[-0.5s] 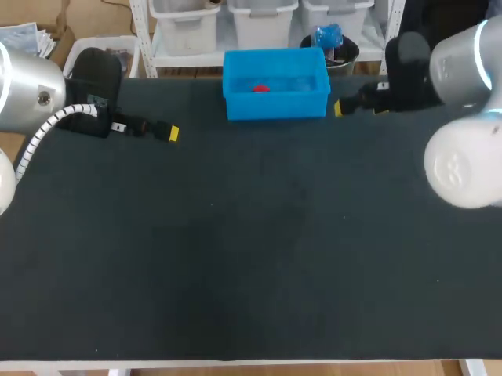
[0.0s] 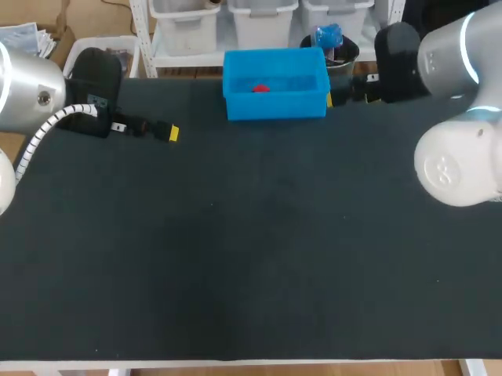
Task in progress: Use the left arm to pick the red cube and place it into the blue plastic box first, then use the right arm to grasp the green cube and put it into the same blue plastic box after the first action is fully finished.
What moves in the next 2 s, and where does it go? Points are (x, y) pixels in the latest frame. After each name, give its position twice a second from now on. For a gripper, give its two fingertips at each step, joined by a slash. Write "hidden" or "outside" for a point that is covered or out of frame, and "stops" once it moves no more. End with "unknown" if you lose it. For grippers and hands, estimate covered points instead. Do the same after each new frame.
robot's right gripper: (332, 104)/(368, 100) (334, 101)/(371, 96) (338, 110)/(376, 103) stops

